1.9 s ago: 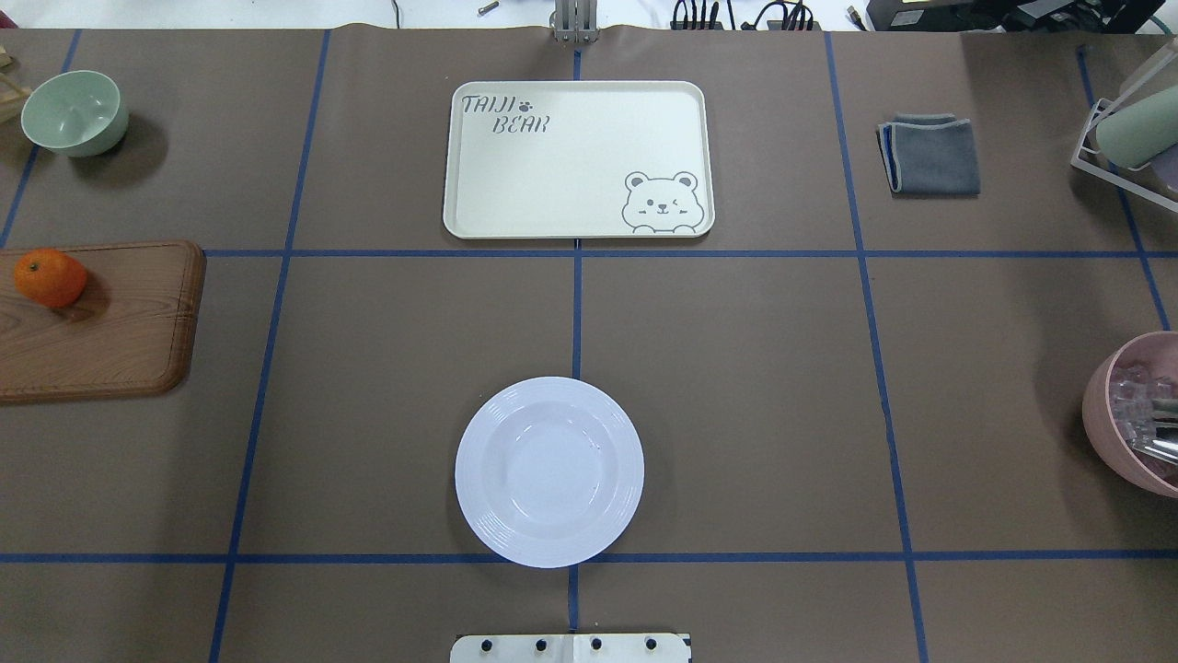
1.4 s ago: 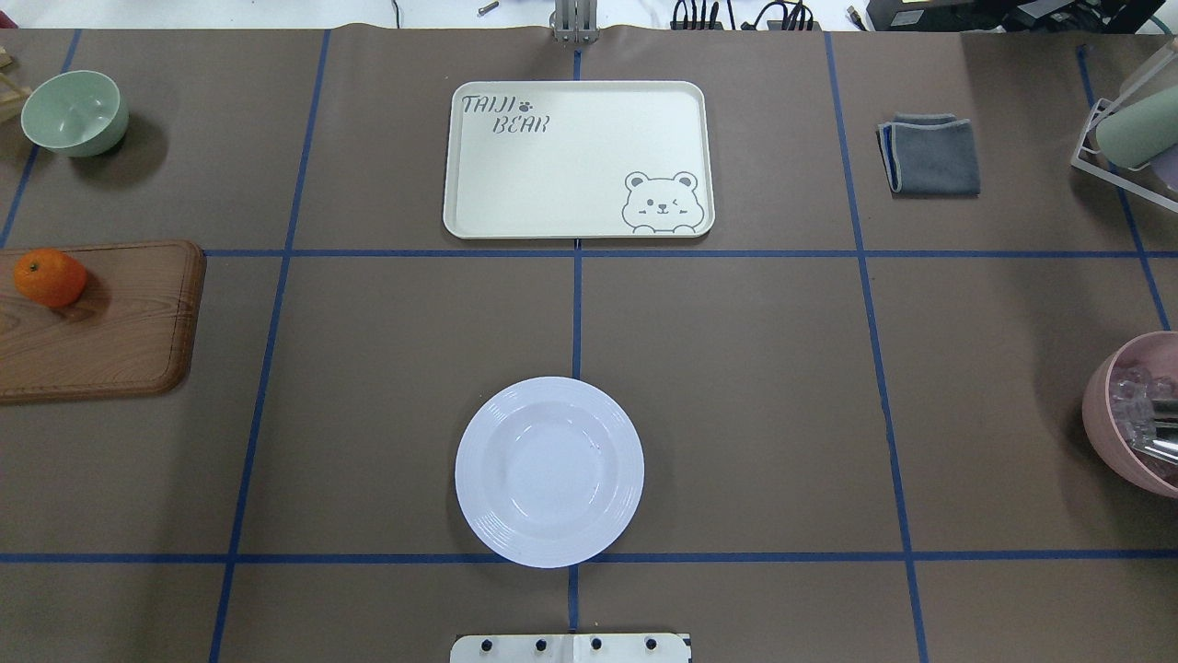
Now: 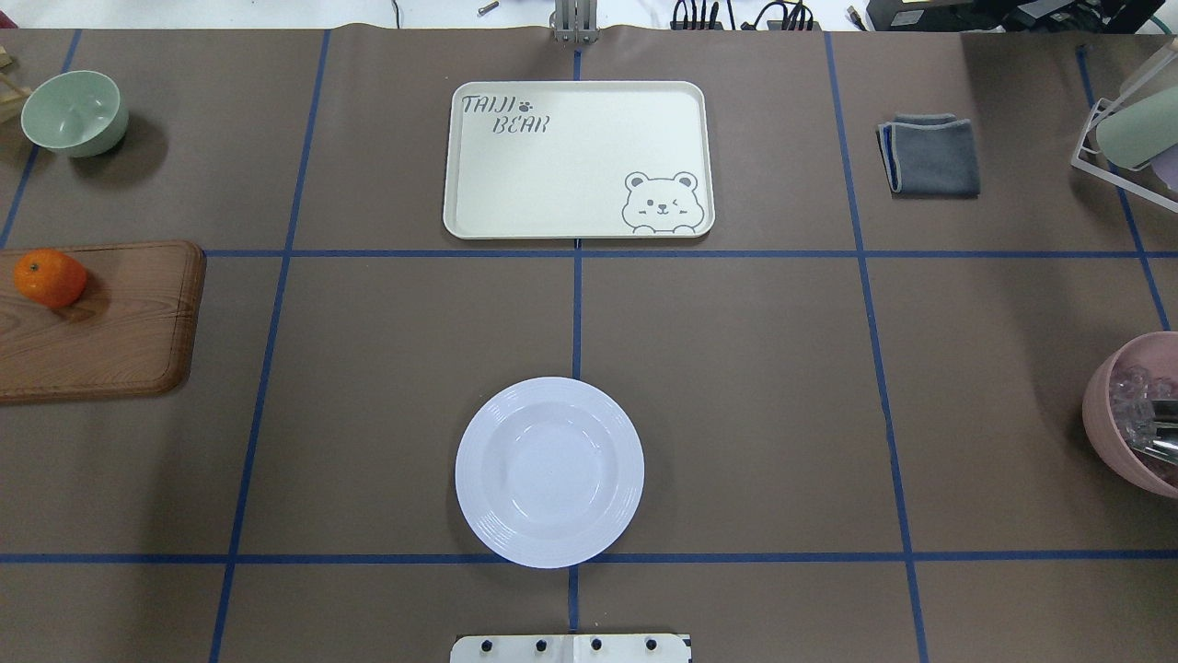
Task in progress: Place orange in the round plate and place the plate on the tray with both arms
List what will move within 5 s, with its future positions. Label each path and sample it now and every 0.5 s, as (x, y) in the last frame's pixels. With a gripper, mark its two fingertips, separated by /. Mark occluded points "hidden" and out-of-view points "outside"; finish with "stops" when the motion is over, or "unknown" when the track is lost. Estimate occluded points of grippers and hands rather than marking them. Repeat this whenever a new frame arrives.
orange: (50, 278) (50, 278) (50, 278) (51, 277) (63, 268) (74, 259) (123, 257) (284, 278) hidden hidden hidden
robot's left gripper: outside outside outside/(47, 261) (14, 253)/(73, 270) (31, 269)/(89, 288) (50, 278)/(94, 293) (97, 246)/(144, 253) (261, 267)/(318, 264) (443, 387)/(502, 378) (529, 478)/(584, 469) (541, 485)/(597, 478)
robot's right gripper: (1150, 173)/outside (1007, 224)/(1078, 220) (975, 244)/(1046, 240) (974, 246)/(1045, 242) (973, 247)/(1044, 241) (973, 246)/(1044, 240) (964, 245)/(1035, 241) (916, 248)/(983, 255) (864, 250)/(928, 268) (846, 255)/(911, 273) (840, 254)/(904, 272)

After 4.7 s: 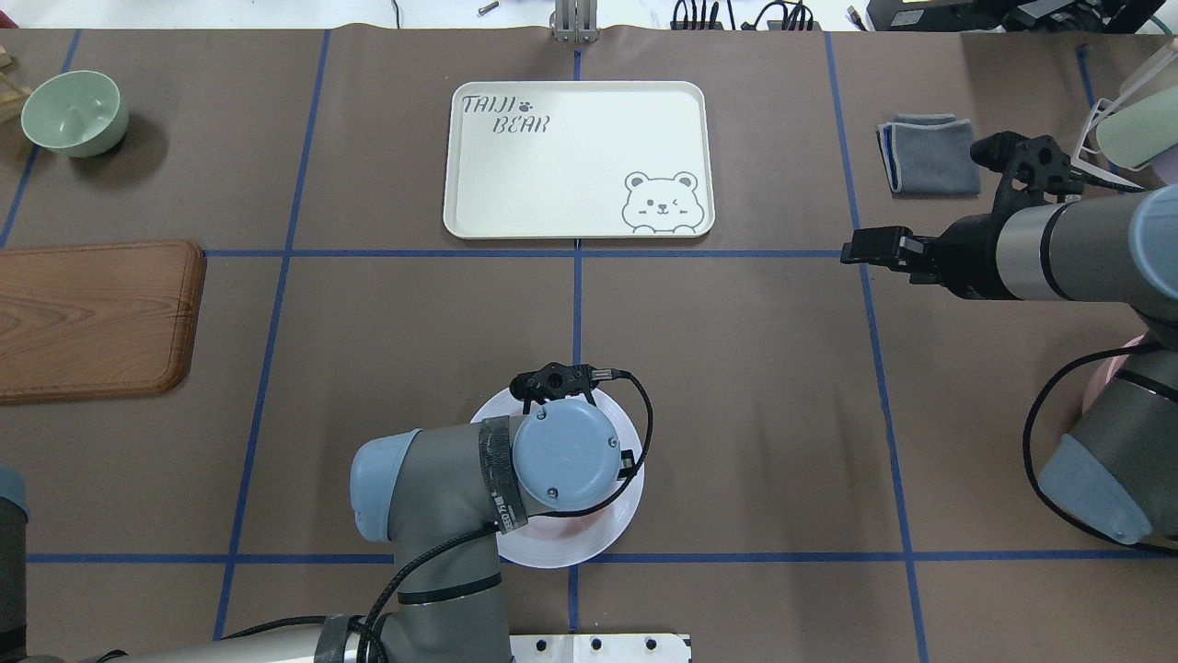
robot's left gripper: (539, 487)/(593, 478) (536, 478)/(605, 470) (480, 407)/(556, 402) (277, 273)/(354, 285) (23, 210)/(106, 225) outside outside outside stops
robot's right gripper: (843, 255)/(908, 273) (836, 253)/(900, 271) (798, 262)/(860, 287) (727, 322)/(784, 358) (682, 395)/(729, 441) (645, 452)/(686, 501) (620, 479)/(662, 525) (606, 488)/(644, 531) (617, 476)/(653, 516) (616, 468)/(643, 497) (610, 468)/(623, 483)

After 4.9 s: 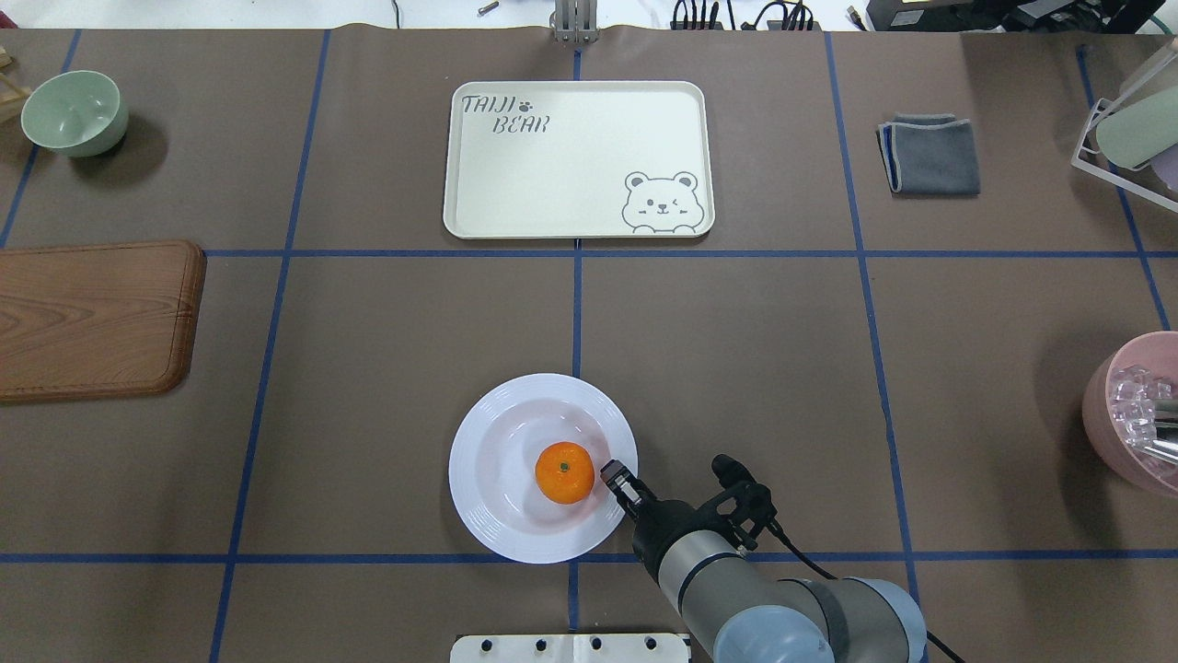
orange: (565, 471) (545, 420) (536, 409) (534, 377) (536, 281) (548, 172) (571, 124) (577, 118) (577, 124) stops
white round plate: (543, 468) (541, 451) (539, 437) (537, 402) (536, 306) (545, 190) (565, 137) (571, 133) (570, 140) stops
robot's right gripper: (608, 465)/(627, 487) (608, 466)/(619, 479) (610, 432)/(613, 436) (604, 387)/(605, 390) (611, 305)/(612, 308) (604, 199)/(604, 202) (621, 141)/(622, 144) (613, 142)/(618, 164) (589, 172)/(631, 218) (657, 167)/(721, 189) (847, 124)/(925, 121)

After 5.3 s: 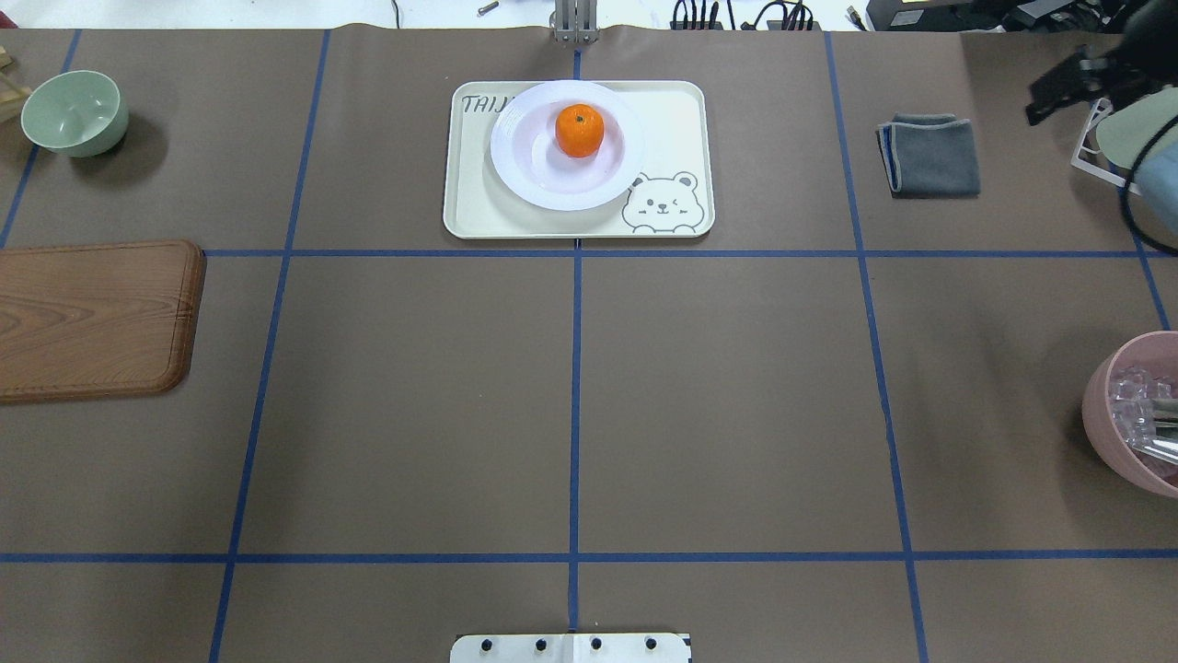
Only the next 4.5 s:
robot's right gripper: (1032, 118)/(1110, 103) outside outside outside stops

